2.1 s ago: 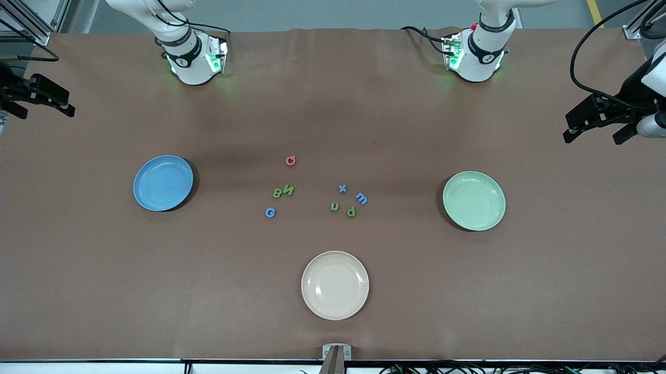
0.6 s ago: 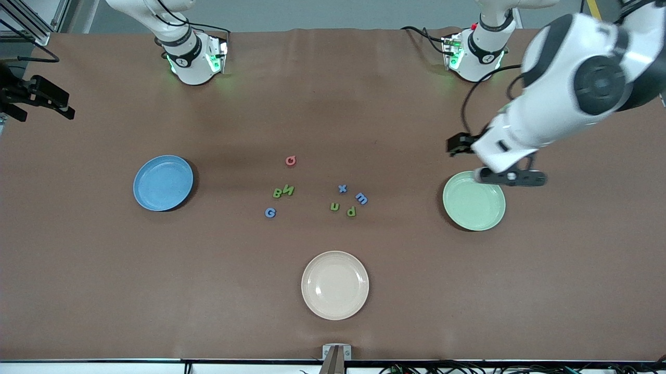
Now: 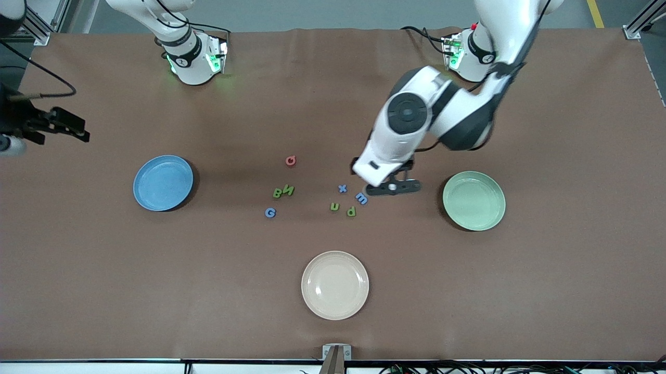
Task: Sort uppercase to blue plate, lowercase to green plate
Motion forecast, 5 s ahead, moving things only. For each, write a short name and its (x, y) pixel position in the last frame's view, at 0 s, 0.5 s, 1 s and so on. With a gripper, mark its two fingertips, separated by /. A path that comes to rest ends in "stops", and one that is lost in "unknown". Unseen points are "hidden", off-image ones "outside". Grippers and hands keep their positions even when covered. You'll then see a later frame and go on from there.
robot's left gripper: (363, 174)/(395, 171) (330, 184)/(359, 182) (321, 201)/(348, 199) (323, 208)/(342, 207) (323, 210)/(340, 210) (327, 210)/(337, 210) (328, 210)/(335, 210) (334, 203)/(342, 203) (399, 194)/(408, 194) (446, 197)/(455, 197) (457, 197)/(465, 198)
robot's right gripper: (46, 140)/(87, 138) (77, 164)/(114, 161) (150, 171)/(186, 176) (213, 193)/(244, 198) (245, 199)/(274, 204) (248, 203)/(275, 207) (253, 207)/(277, 211) (259, 208)/(280, 212) (264, 211)/(277, 213) stops

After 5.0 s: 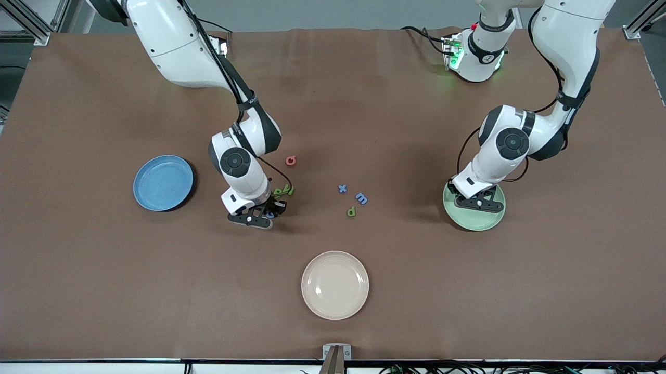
blue uppercase G: (270, 213) hidden hidden hidden hidden (176, 182) hidden (176, 182) stops
robot's left gripper: (457, 197)/(465, 198) (454, 195)/(463, 196) (431, 195)/(458, 200) (380, 190)/(408, 193) (340, 193)/(367, 195) (332, 204)/(356, 205) (335, 208)/(355, 209) (340, 211)/(356, 213) (345, 213)/(354, 214) (346, 215)/(354, 216) (372, 211)/(380, 212)
robot's right gripper: (266, 213)/(276, 214) (259, 212)/(268, 213) (216, 208)/(226, 209) (171, 192)/(181, 192) (164, 181)/(174, 180) (152, 178)/(179, 176) (188, 176)/(216, 178) (225, 190)/(252, 194) (253, 196)/(279, 202) (259, 196)/(284, 202) (261, 195)/(280, 200)

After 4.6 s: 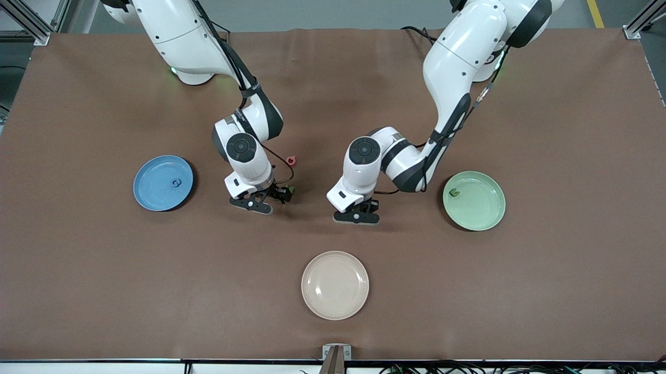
robot's left gripper: (349, 216)/(357, 217) (387, 206)/(396, 207) (437, 197)/(445, 198) (462, 192)/(470, 194) (470, 191)/(478, 193) (457, 187)/(478, 194) (421, 186)/(449, 194) (374, 178)/(401, 188) (360, 180)/(384, 193) (355, 188)/(377, 202) (352, 192)/(370, 204)
robot's right gripper: (259, 195)/(283, 201) (261, 194)/(280, 200) (263, 193)/(282, 198) (263, 190)/(280, 195) (266, 189)/(274, 192) (240, 189)/(248, 190) (188, 183)/(196, 184) (157, 176)/(165, 175) (148, 177)/(174, 175) (176, 175)/(203, 176) (250, 164)/(276, 171)

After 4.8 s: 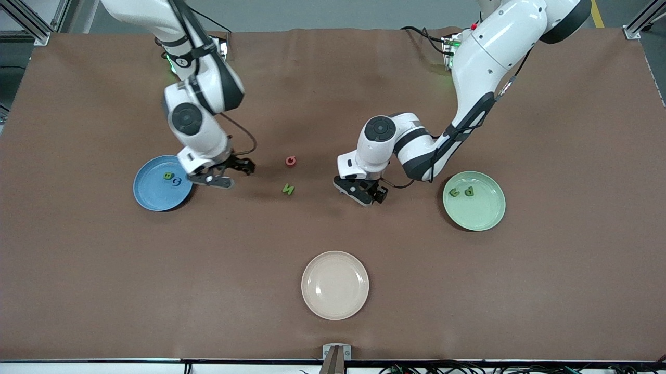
robot's left gripper: (351, 188)/(371, 202) (354, 195)/(368, 205) (355, 197)/(365, 204) (363, 206)/(373, 212) (387, 205)/(397, 212) (429, 199)/(439, 207) (465, 195)/(475, 203) (482, 193)/(492, 201) (480, 193)/(490, 201) (472, 187)/(493, 205) (424, 184)/(450, 197)
robot's right gripper: (221, 168)/(248, 172) (277, 170)/(301, 180) (286, 186)/(302, 193) (285, 186)/(301, 193) (282, 184)/(298, 191) (281, 186)/(295, 193) (281, 187)/(295, 194) (281, 187)/(294, 194) (284, 189)/(292, 193) (251, 194)/(260, 197) (192, 186)/(202, 188)

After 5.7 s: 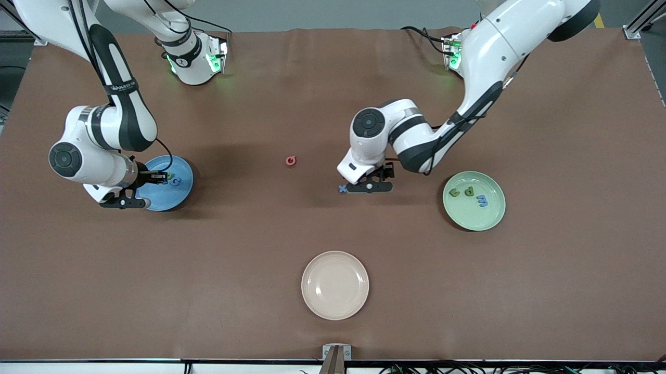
robot's left gripper: (354, 180)/(381, 179) (340, 178)/(366, 176) (330, 189)/(354, 186) (332, 192)/(352, 190) (336, 192)/(348, 191) (339, 194)/(346, 193) (344, 197)/(351, 196) (383, 195)/(391, 196) (435, 197)/(443, 199) (462, 201)/(469, 204) (462, 204)/(469, 207)
robot's right gripper: (156, 181)/(165, 181) (143, 180)/(169, 180) (156, 179)/(183, 180) (196, 171)/(223, 171) (244, 161)/(271, 162) (268, 164)/(294, 165) (275, 163)/(299, 165) (282, 161)/(300, 162) (283, 161)/(298, 162) (284, 162)/(294, 163) (248, 168)/(258, 169)

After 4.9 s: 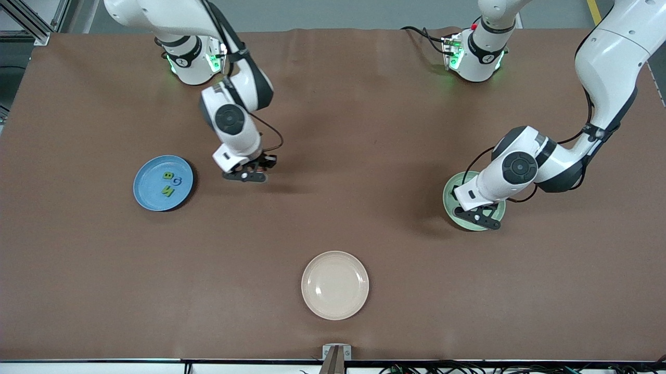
robot's left gripper: (462, 203)/(469, 206) (464, 210)/(471, 212) (461, 209)/(476, 215) (459, 209)/(487, 219) (468, 210)/(497, 218) (464, 205)/(491, 212) (473, 195)/(502, 202) (494, 192)/(525, 197) (525, 185)/(559, 189) (555, 169)/(597, 171) (591, 169)/(638, 171)
robot's right gripper: (256, 167)/(266, 168) (200, 176)/(211, 175) (141, 184)/(151, 181) (140, 185)/(150, 182) (144, 184)/(154, 180) (150, 184)/(160, 181) (145, 185)/(165, 179) (140, 187)/(166, 179) (128, 185)/(155, 177) (94, 166)/(127, 161) (82, 148)/(120, 146)

